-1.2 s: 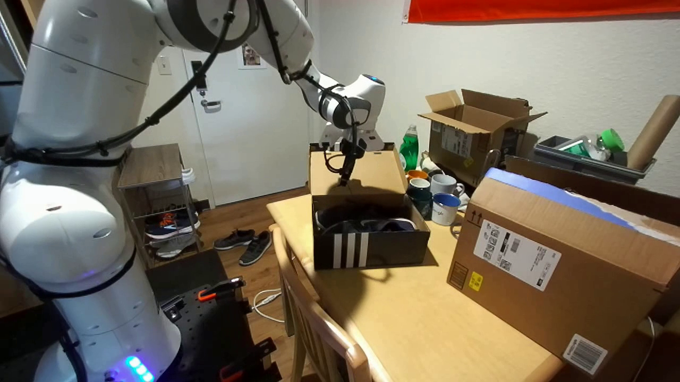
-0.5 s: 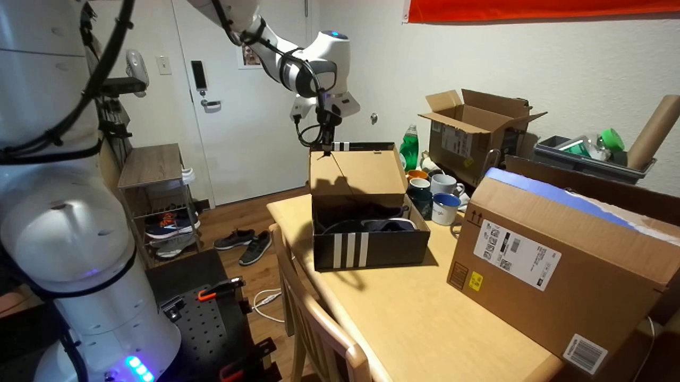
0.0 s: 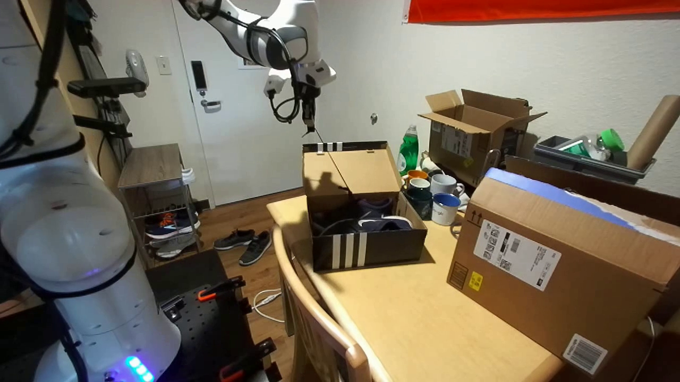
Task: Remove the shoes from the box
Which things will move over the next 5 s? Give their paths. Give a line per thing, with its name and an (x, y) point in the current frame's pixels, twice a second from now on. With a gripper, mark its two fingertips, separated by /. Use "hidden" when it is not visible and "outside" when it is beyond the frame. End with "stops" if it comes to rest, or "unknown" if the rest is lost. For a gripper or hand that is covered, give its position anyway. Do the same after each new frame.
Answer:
black shoe box with white stripes: (361, 209) (332, 219) stops
navy sneaker: (354, 213) (330, 209) stops
navy sneaker with white logo: (365, 231) (349, 223) stops
gripper: (312, 131)/(312, 131) (293, 104)/(294, 104) (289, 86)/(289, 85) (285, 83)/(286, 77) stops

